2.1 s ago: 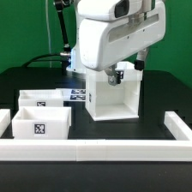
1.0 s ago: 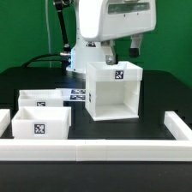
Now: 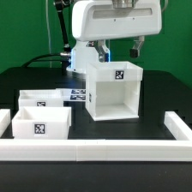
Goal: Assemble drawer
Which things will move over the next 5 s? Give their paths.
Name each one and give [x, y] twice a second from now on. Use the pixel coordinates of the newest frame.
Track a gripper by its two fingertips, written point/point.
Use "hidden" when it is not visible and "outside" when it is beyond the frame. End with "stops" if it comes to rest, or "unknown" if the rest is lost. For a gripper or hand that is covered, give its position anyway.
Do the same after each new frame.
white drawer housing: [113, 91] [113, 91] [113, 91] [113, 91] [113, 91] [109, 91] [112, 94] [114, 98] [123, 106] [126, 109] [127, 108]
gripper: [107, 61]/[132, 57] [103, 60]/[130, 56] [113, 62]/[139, 60] [121, 68]/[146, 66] [121, 71]/[143, 69] [131, 70]/[132, 70] [131, 70]/[132, 70] [135, 75]/[136, 75] [147, 82]/[148, 81] [153, 86]/[154, 85] [155, 85]/[157, 85]

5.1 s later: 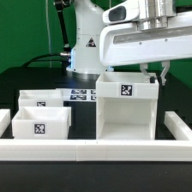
white drawer housing: [127, 108] [133, 107] [141, 107] [149, 108] [154, 110] [158, 113] stops
gripper: [155, 85]/[157, 85] [158, 87]/[160, 87] [160, 86]/[162, 86] [158, 87]/[159, 87] [158, 89]/[160, 89] [164, 93]/[165, 93] [160, 93]/[169, 93] [151, 74]/[176, 71] [149, 67]/[174, 63] [130, 70]/[166, 64] [111, 73]/[146, 66]

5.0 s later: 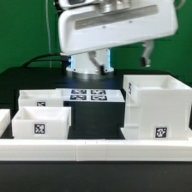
white drawer with knob: [42, 124] [42, 124] [42, 124] [42, 124] [42, 124] [42, 124] [42, 124] [42, 124] [43, 124] [45, 123] [47, 110]
gripper: [111, 73]/[146, 66] [78, 77]/[112, 71] [75, 79]/[109, 74] [47, 91]/[79, 87] [38, 102]/[70, 100] [45, 109]/[77, 106] [55, 120]/[86, 118] [54, 125]/[84, 124] [65, 125]/[71, 125] [67, 125]/[69, 125] [68, 111]/[70, 110]

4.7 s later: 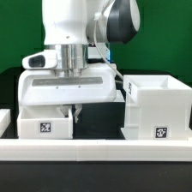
white drawer with knob: [46, 123] [48, 106] [56, 109] [66, 112] [73, 114] [80, 116] [83, 117] [79, 118] [78, 119] [99, 126] [102, 127]
gripper: [68, 124]/[69, 124] [68, 108]/[70, 108] [71, 109]/[72, 109] [74, 110]/[75, 110] [77, 113]/[77, 112] [77, 114]/[78, 113] [81, 115]/[81, 115] [69, 117]/[69, 116] [75, 117]/[75, 117] [90, 122]/[90, 121] [87, 123]/[88, 122]

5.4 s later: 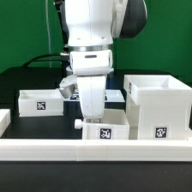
white drawer with knob: [105, 128] [109, 128] [112, 129] [114, 129] stops
gripper: [94, 124]/[94, 124] [95, 125]/[95, 124] [99, 125]/[99, 124] [102, 125]/[101, 124] stops

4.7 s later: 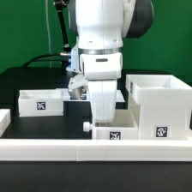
white drawer with knob: [115, 131] [115, 130] [115, 131] [115, 131] [116, 130] [116, 130] [115, 131] [117, 131] [120, 131] stops
gripper: [103, 125]/[103, 124] [103, 125]/[102, 125] [102, 125]/[102, 125] [100, 125]/[100, 125] [101, 125]/[101, 125] [102, 126]/[102, 125] [105, 126]/[105, 125] [107, 126]/[107, 125] [108, 126]/[108, 126] [108, 127]/[108, 125] [112, 127]/[111, 117]

